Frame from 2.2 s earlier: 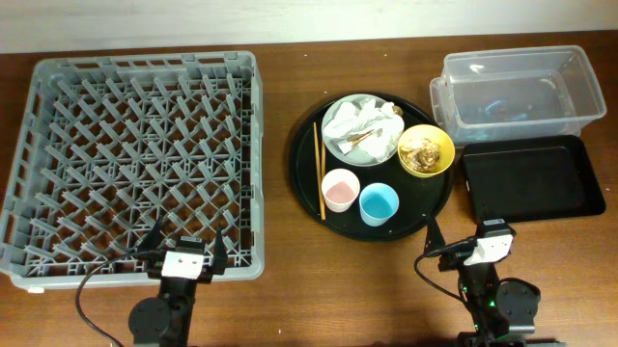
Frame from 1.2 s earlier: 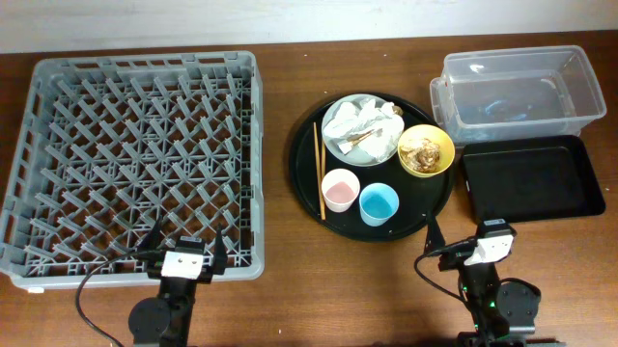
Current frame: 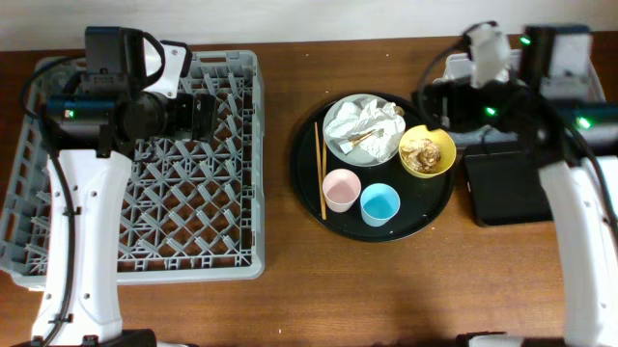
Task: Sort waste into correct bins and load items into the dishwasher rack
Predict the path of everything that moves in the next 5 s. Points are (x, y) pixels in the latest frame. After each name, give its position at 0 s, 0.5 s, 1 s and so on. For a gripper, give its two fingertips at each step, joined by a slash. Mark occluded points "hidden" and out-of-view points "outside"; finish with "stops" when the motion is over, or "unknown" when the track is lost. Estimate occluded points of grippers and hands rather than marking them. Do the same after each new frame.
yellow bowl: (426, 150) (426, 150) (426, 150) (426, 150) (426, 150) (426, 150) (427, 156) (445, 163) (500, 157) (523, 161) (534, 156)
crumpled white napkin: (364, 126) (383, 106) (402, 86) (516, 93) (502, 108) stops
gold wrapper: (370, 131) (388, 108) (406, 86) (513, 92) (500, 109) (500, 109) (500, 109) (500, 109) hidden (500, 109) (500, 109)
beige food scraps: (422, 155) (422, 155) (422, 155) (422, 155) (422, 155) (422, 155) (424, 162) (445, 170) (503, 170) (520, 192) (523, 196)
robot's right gripper: (412, 96)/(460, 83) (350, 119)/(391, 126) (372, 121)/(372, 121) (520, 67)/(544, 93) (419, 107)/(467, 114) (393, 160)/(406, 156) (396, 165)/(405, 163) (407, 172)/(407, 172) (478, 153)/(478, 153) (528, 157)/(528, 157) (545, 155)/(545, 155)

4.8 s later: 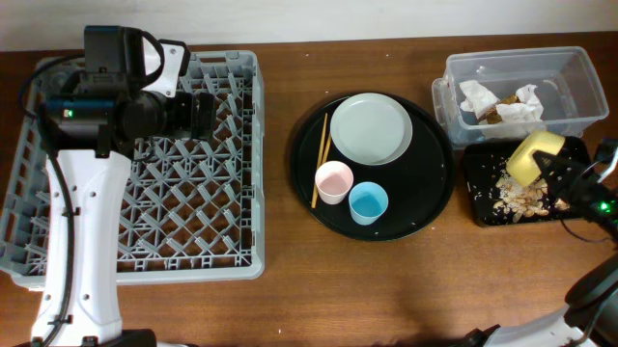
yellow bowl: (534, 157) (535, 153) (446, 155) (436, 166) (425, 176) (419, 182) stops
pink cup: (334, 182) (334, 182) (334, 182) (335, 185) (336, 187) (337, 189) (337, 189) (327, 135) (276, 87) (248, 81) (221, 189)
robot's left gripper: (158, 107)/(213, 114) (158, 107)/(213, 114) (157, 107)/(213, 114) (157, 107)/(212, 114) (157, 106)/(212, 113) (254, 125)/(290, 134) (257, 136)/(291, 135) (225, 129)/(260, 121) (282, 99)/(278, 87) (248, 91)/(250, 82) (202, 187)/(232, 187)
robot's right gripper: (536, 154)/(536, 154) (538, 149)/(538, 149) (432, 151)/(432, 151) (384, 189)/(406, 189) (374, 144)/(415, 144) (373, 144)/(414, 144) (343, 167)/(362, 165) (348, 149)/(348, 149) (289, 82)/(289, 82) (350, 81)/(369, 88) (388, 120)/(428, 127)

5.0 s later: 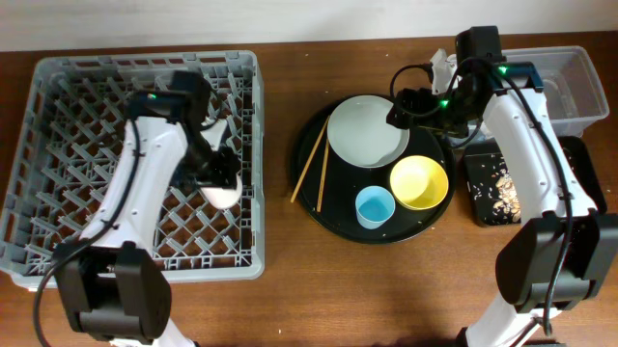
pink cup: (221, 189) (225, 201) stops
blue cup: (375, 207) (375, 207) (371, 204) (367, 201) (313, 86) (291, 94) (268, 85) (249, 125) (230, 166) stops
robot's left gripper: (202, 187)/(232, 187) (206, 200)/(235, 201) (220, 143)/(267, 148) (223, 132)/(270, 137) (287, 105)/(300, 97) (297, 99)/(307, 96) (261, 89)/(277, 86) (210, 147)/(240, 149) (205, 154)/(247, 159) (267, 113)/(310, 122) (379, 166)/(400, 175)
robot's right gripper: (388, 120)/(428, 127) (390, 121)/(430, 128) (393, 153)/(423, 158) (391, 200)/(392, 200) (337, 85)/(337, 85) (312, 96)/(312, 96) (347, 101)/(368, 112) (375, 134)/(412, 144) (376, 137)/(415, 148) (408, 147)/(442, 157) (467, 150)/(501, 169)

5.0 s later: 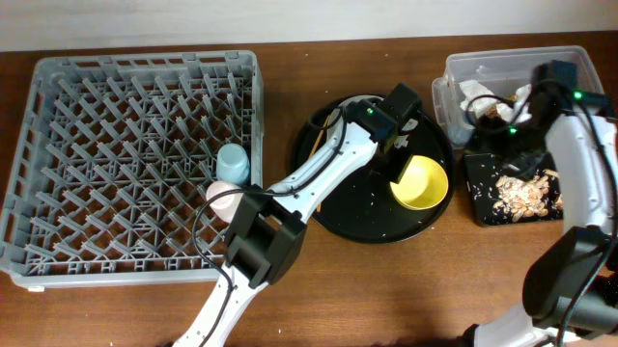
yellow bowl: (419, 182) (257, 124) (95, 66) (158, 73) (184, 73) (191, 70) (197, 68) (199, 66) (183, 69) (172, 78) (176, 81)
robot's left gripper: (379, 166)/(400, 175) (397, 185)/(397, 185) (93, 56)/(93, 56) (161, 67)/(161, 67) (179, 67)/(179, 67) (188, 48)/(197, 54) (148, 50)/(189, 50) (175, 81)/(188, 80) (141, 63)/(141, 63) (151, 61)/(151, 61) (165, 81)/(165, 81)
robot's right gripper: (467, 150)/(501, 169) (483, 153)/(516, 176) stops

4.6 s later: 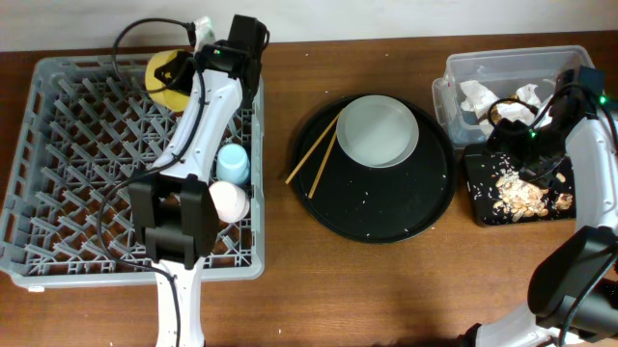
yellow bowl: (170, 80) (177, 81) (184, 82) (187, 83) (185, 83) (177, 80) (181, 83) (183, 82) (178, 75) (182, 90) (197, 102)
robot's left gripper: (157, 74)/(157, 74) (165, 81)/(165, 81) (174, 74)/(174, 74) (171, 76)/(171, 76) (173, 70)/(173, 70) (168, 71)/(168, 71) (174, 72)/(174, 72) (176, 71)/(176, 71) (174, 66)/(174, 66) (179, 81)/(179, 81) (186, 68)/(204, 89)

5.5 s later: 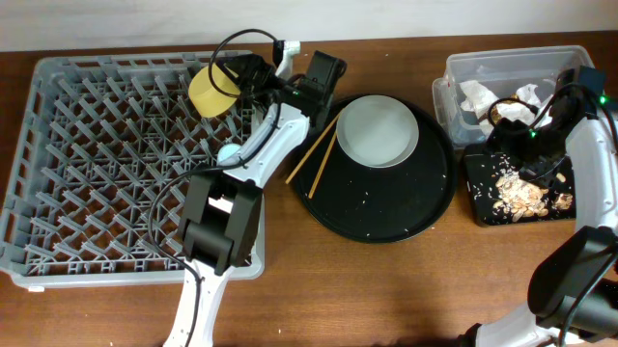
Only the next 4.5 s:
grey plate: (378, 131) (378, 131) (378, 131) (378, 131) (380, 133) (383, 135) (383, 135) (383, 135) (386, 137) (392, 143)
wooden chopstick: (314, 147) (314, 147) (314, 147) (315, 148) (290, 129) (230, 119) (204, 166) (214, 182) (214, 175) (214, 175)
wooden chopstick: (326, 154) (326, 154) (326, 154) (326, 154) (327, 155) (327, 156) (327, 156) (327, 156) (327, 150) (326, 135)
robot's left gripper: (220, 62)/(236, 82) (195, 34)/(236, 63) (311, 138)/(328, 152) (309, 140)/(325, 153) (313, 153)/(313, 153) (190, 108)/(190, 108) (209, 155)/(210, 155) (210, 140)/(236, 142) (313, 163)/(324, 171) (320, 165)/(320, 165)

